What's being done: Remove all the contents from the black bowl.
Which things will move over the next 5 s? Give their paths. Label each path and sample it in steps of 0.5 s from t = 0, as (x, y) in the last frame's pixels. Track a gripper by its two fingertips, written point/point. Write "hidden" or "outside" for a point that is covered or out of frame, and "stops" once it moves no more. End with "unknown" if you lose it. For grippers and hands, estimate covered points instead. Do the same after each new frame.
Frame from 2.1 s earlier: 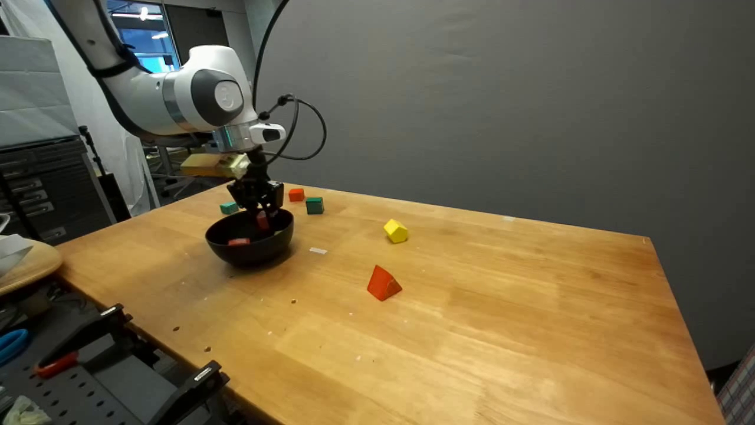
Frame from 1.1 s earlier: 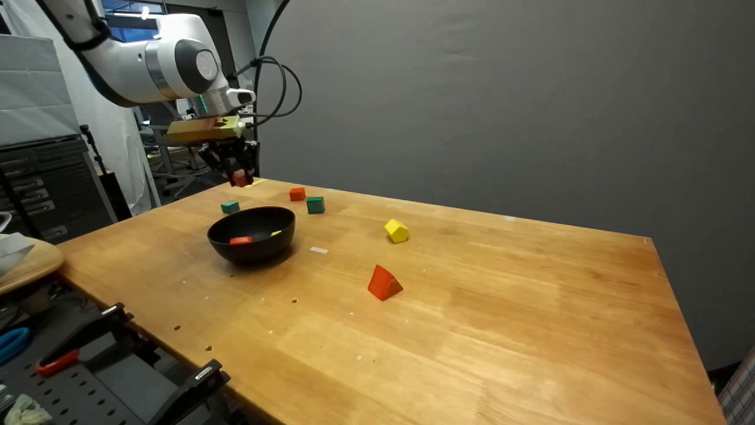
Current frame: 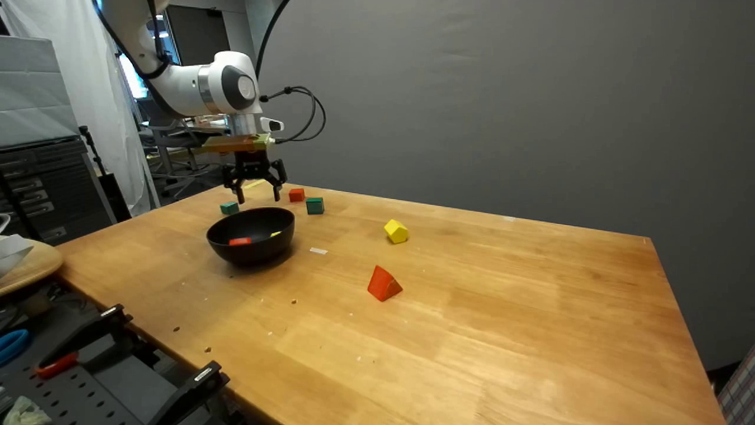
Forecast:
pale yellow cube: hidden hidden hidden hidden hidden hidden hidden hidden (268, 234) (255, 226) (234, 214)
gripper: (279, 200)/(246, 203) (282, 190)/(253, 192) (284, 196)/(257, 198) (281, 218)/(248, 221) (285, 228)/(252, 234) (290, 224)/(259, 235) (294, 223)/(264, 236) (291, 229)/(266, 240) (284, 235)/(273, 240) (283, 219)/(274, 223) (240, 215)/(232, 215)

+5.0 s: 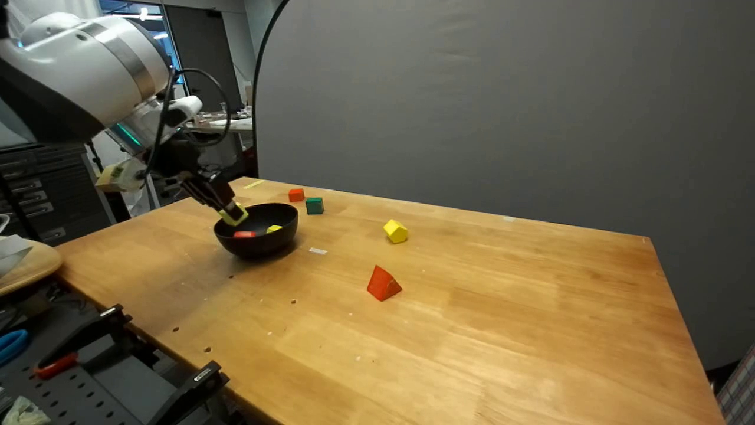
pale yellow cube: (234, 214) (250, 220) (262, 288) hidden (262, 286) stops
gripper: (240, 215)/(232, 215) (252, 225)/(246, 219) (267, 291)/(261, 282) (265, 314)/(251, 293) (278, 268)/(264, 248) (283, 196)/(271, 186) (286, 186)/(269, 181) (317, 188)/(288, 184) (311, 194)/(278, 192) (291, 174)/(255, 176) (286, 199)/(255, 202)

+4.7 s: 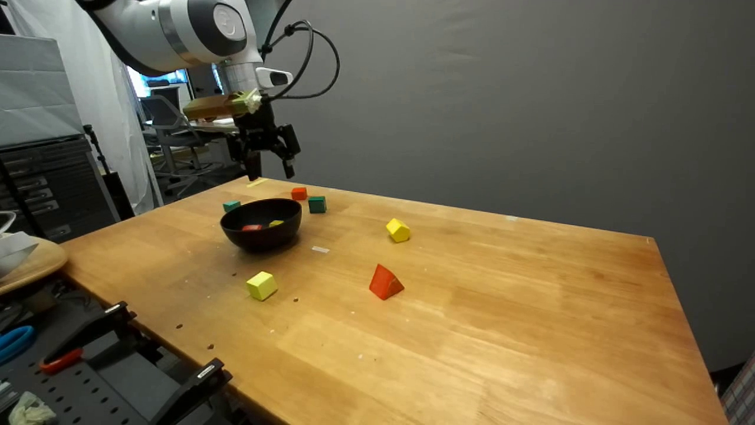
gripper: (289, 178)/(255, 181) (281, 210)/(250, 212) (290, 219)/(260, 218) (292, 225)/(259, 225) (281, 229)/(246, 229) (264, 237)/(232, 239) (261, 237)/(250, 237) (261, 231)/(259, 231) (271, 224)/(248, 225) (276, 227)/(239, 228) (279, 237)/(243, 238)

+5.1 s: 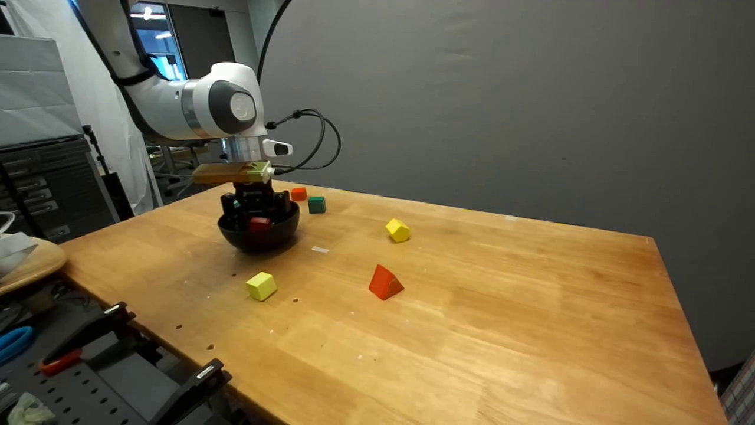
flat yellow block: hidden hidden (250, 195) (233, 207) (213, 222) (197, 234) stops
gripper: (278, 238)/(245, 239) (269, 239)/(256, 239) (264, 203)/(251, 206) (224, 172)/(210, 176) (200, 209)/(185, 212) (209, 219)/(183, 224) (258, 186)/(222, 199) (287, 193)/(251, 211) (281, 217)/(243, 230) (275, 222)/(236, 231) (276, 223)/(242, 229)

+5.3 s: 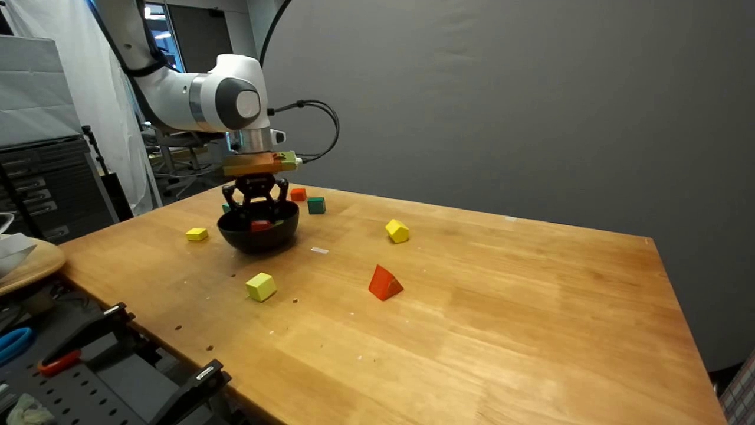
red trapezoid block: (261, 227) (249, 219) (212, 203) (180, 235) (187, 255) stops
gripper: (272, 222)/(250, 226) (268, 214)/(249, 217) (226, 196)/(206, 198) (191, 226)/(174, 228) (191, 241)/(163, 242) (224, 216)/(194, 224) (245, 210)/(212, 217) (292, 203)/(255, 208) (292, 197)/(254, 202) (283, 205)/(245, 213) (288, 226)/(251, 236)

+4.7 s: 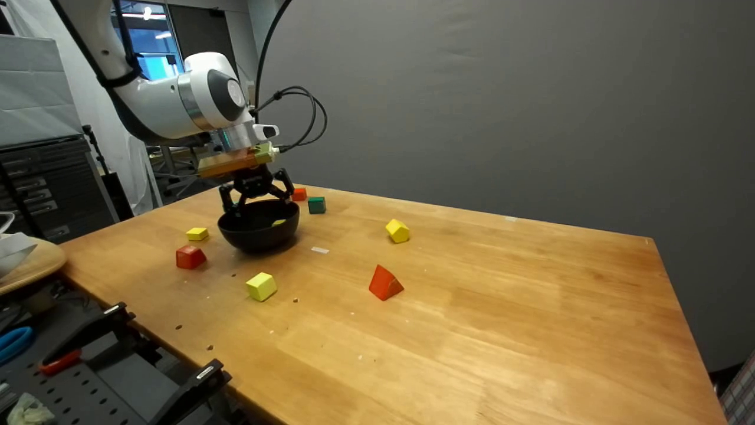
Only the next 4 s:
small yellow block: (277, 223) (277, 223) (276, 223) (271, 223) (267, 211) (301, 167) (331, 203) hidden (340, 234)
gripper: (286, 214)/(250, 225) (288, 230)/(251, 239) (284, 232)/(255, 238) (279, 230)/(266, 233) (275, 215)/(262, 218) (302, 174)/(291, 177) (339, 209)/(330, 209) (331, 238)/(321, 233) (326, 201)/(309, 195)

